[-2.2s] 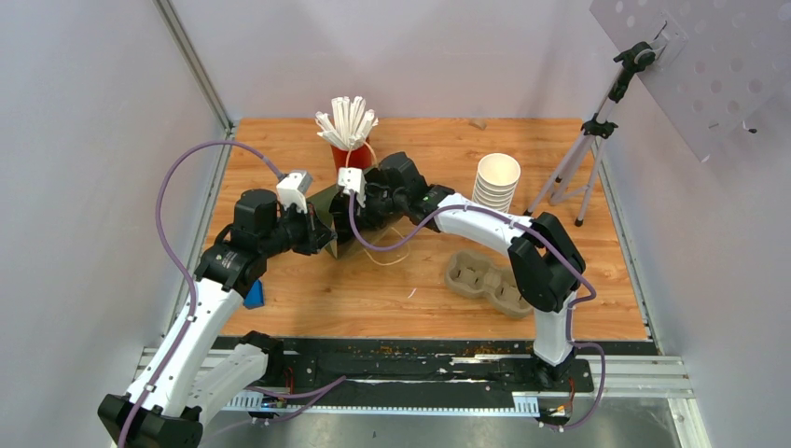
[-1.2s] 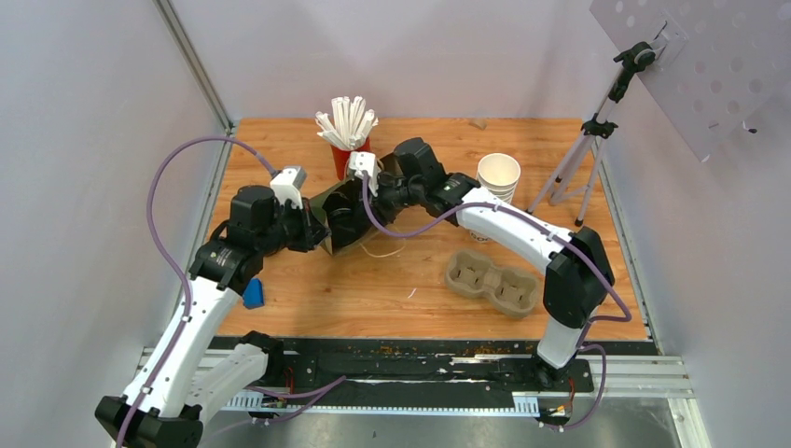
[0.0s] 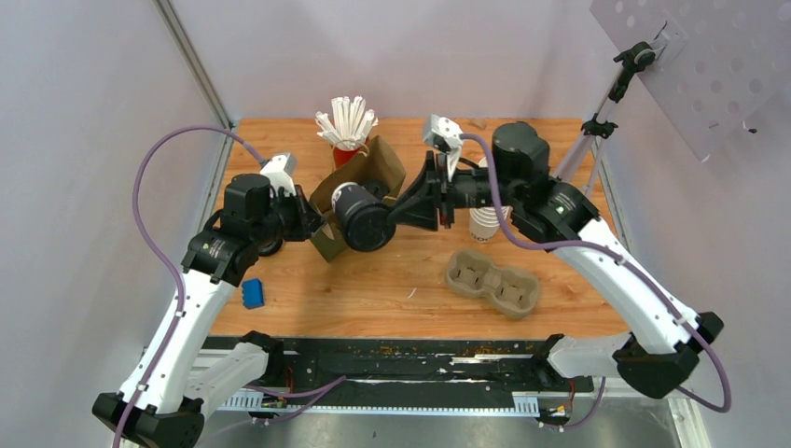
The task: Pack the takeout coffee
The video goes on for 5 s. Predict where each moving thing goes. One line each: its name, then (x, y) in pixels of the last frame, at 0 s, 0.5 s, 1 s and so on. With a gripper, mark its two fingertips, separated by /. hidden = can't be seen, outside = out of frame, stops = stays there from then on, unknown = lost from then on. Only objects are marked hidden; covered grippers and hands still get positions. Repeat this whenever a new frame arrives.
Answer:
black lidded coffee cup: (362, 218) (389, 284) (401, 308) (405, 306) (408, 303) (411, 301) stops
robot's right gripper: (387, 217)/(388, 209) (404, 273)/(405, 268) (412, 296)/(415, 294) (414, 291)/(428, 284) (412, 296)/(427, 265) (410, 307)/(419, 270) (407, 314)/(413, 275) (410, 313)/(417, 273) (416, 311)/(420, 272) (414, 317)/(413, 278) (412, 315)/(412, 275)

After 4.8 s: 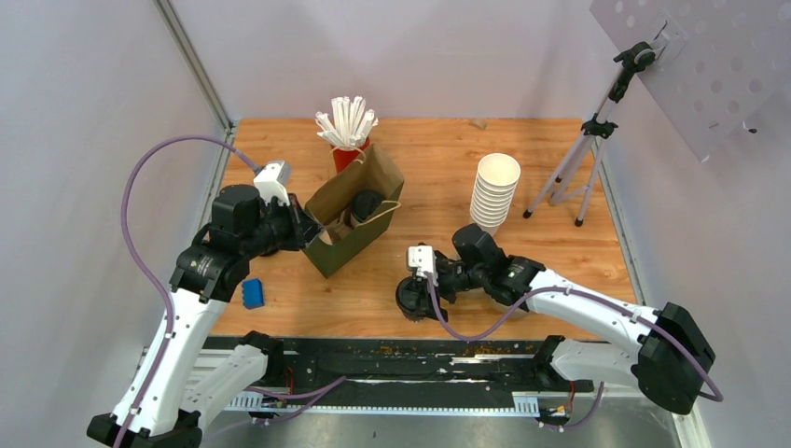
green paper bag: (352, 212) (349, 212) (348, 213) (345, 215) (343, 217) (342, 218) (345, 214) (357, 213) (366, 223) (367, 227) (374, 226)
black lidded coffee cup: (414, 298) (415, 298) (415, 298) (416, 294) (417, 288) (418, 273) (429, 235) (444, 185) (428, 170) (404, 179) (402, 197)
black lidded coffee cup: (366, 207) (363, 207) (361, 207) (357, 207) (355, 207) (355, 207) (359, 204) (371, 206) (382, 216) (383, 218) hidden
robot's left gripper: (323, 226)/(323, 226) (323, 227)/(323, 227) (323, 228)/(323, 228) (321, 227)/(322, 227) (306, 238)/(322, 229) (297, 237)/(307, 228) (315, 219)/(315, 219) (337, 219)/(337, 219) (347, 230)/(347, 230) (347, 230)/(347, 230) (346, 219)/(346, 219)
robot's right gripper: (412, 315)/(411, 277) (413, 314)/(413, 274) (414, 312)/(413, 275) (414, 309)/(414, 275) (413, 302)/(415, 269) (414, 296)/(417, 263) (417, 242)/(432, 210) (438, 183)/(467, 155) (415, 177)/(436, 142) (395, 193)/(407, 154) (402, 213)/(410, 177)

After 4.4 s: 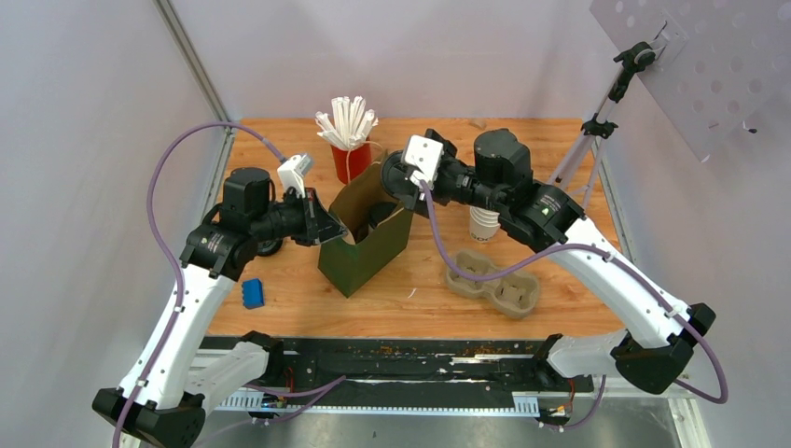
green paper bag: (366, 228) (373, 226) (380, 224) (386, 222) (387, 219) (387, 220) (387, 226) (386, 232) stops
black lidded coffee cup: (404, 177) (402, 195) (400, 213) (397, 228) (392, 226) (386, 229) (374, 233) stops
robot's left gripper: (347, 230)/(347, 230) (345, 221)/(345, 221) (341, 209)/(344, 209) (325, 217)/(341, 217) (322, 218)/(341, 218) (335, 220)/(337, 220) (337, 229)/(337, 229) (340, 238)/(340, 238) (342, 238)/(342, 238) (338, 244)/(338, 244) (337, 244)/(337, 244)
robot's right gripper: (396, 192)/(408, 153) (401, 210)/(409, 173) (404, 237)/(409, 200) (394, 246)/(396, 209) (392, 246)/(391, 209) (384, 248)/(382, 210) (374, 256)/(368, 221) (368, 258)/(360, 225) (368, 259)/(361, 228) (370, 248)/(365, 217) (367, 250)/(362, 219)

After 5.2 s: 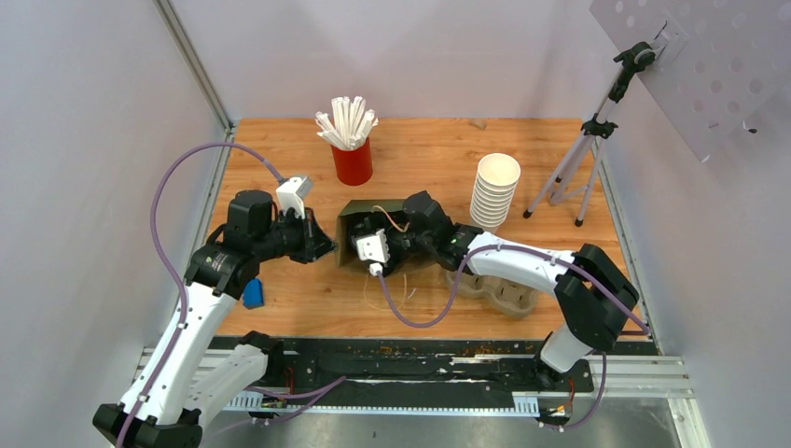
green paper bag: (389, 234) (390, 234) (391, 233) (391, 232) (391, 231) (391, 231) (391, 231) (391, 230) (390, 229) (386, 222) (375, 221)
robot's left gripper: (337, 245)/(337, 245) (337, 247)/(337, 247) (339, 247)/(339, 247) (339, 247)/(339, 247) (340, 247)/(340, 247) (340, 247)/(340, 247) (340, 247)/(340, 247) (340, 247)/(340, 247) (341, 247)/(341, 247) (341, 240)/(341, 240) (339, 229)/(339, 229)
robot's right gripper: (368, 251)/(362, 221) (369, 250)/(363, 220) (369, 248)/(363, 218) (369, 246)/(363, 217) (367, 244)/(362, 215) (367, 244)/(362, 213) (369, 246)/(363, 211) (371, 247)/(364, 211) (374, 246)/(367, 210) (375, 236)/(372, 199) (370, 226)/(374, 185)

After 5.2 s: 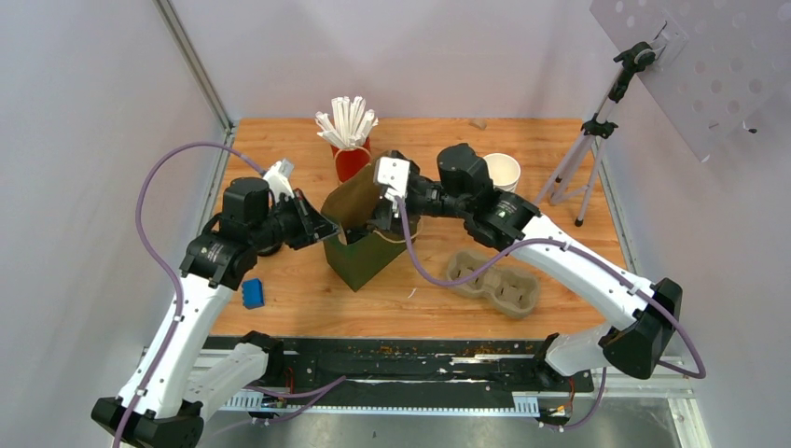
white wrapped straw: (336, 136) (336, 136) (336, 136) (336, 136) (336, 136) (336, 136) (336, 136) (336, 136) (336, 136) (335, 133) (330, 118)
robot's left gripper: (339, 228)/(339, 228) (305, 209)/(333, 201) (282, 140)/(321, 134) (330, 141)/(342, 141) (342, 147)/(354, 146) (351, 141)/(351, 141) (342, 130)/(342, 130) (339, 131)/(339, 131) (337, 136)/(337, 136) (334, 132)/(334, 132) (317, 100)/(317, 100)
robot's right gripper: (368, 220)/(375, 179) (364, 192)/(389, 154) (405, 218)/(431, 183) (428, 227)/(457, 193) (414, 214)/(443, 180) (411, 209)/(440, 175) stops

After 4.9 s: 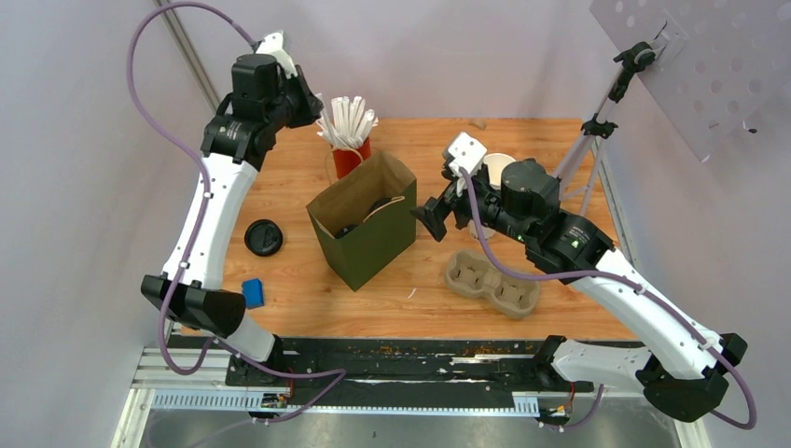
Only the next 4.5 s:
white wrapped straw: (330, 123) (332, 99) (358, 121) (367, 148) hidden hidden hidden hidden hidden hidden
robot's left gripper: (319, 103)/(319, 103) (318, 86)/(318, 86) (344, 101)/(344, 101) (355, 137)/(355, 137) (335, 140)/(361, 139) (288, 115)/(321, 105) (314, 137)/(328, 129) (331, 142)/(337, 138) stops
robot's right gripper: (412, 209)/(441, 174) (407, 202)/(437, 167) (415, 182)/(451, 152) (424, 182)/(462, 155) (427, 181)/(466, 153) (432, 183)/(470, 155) stops

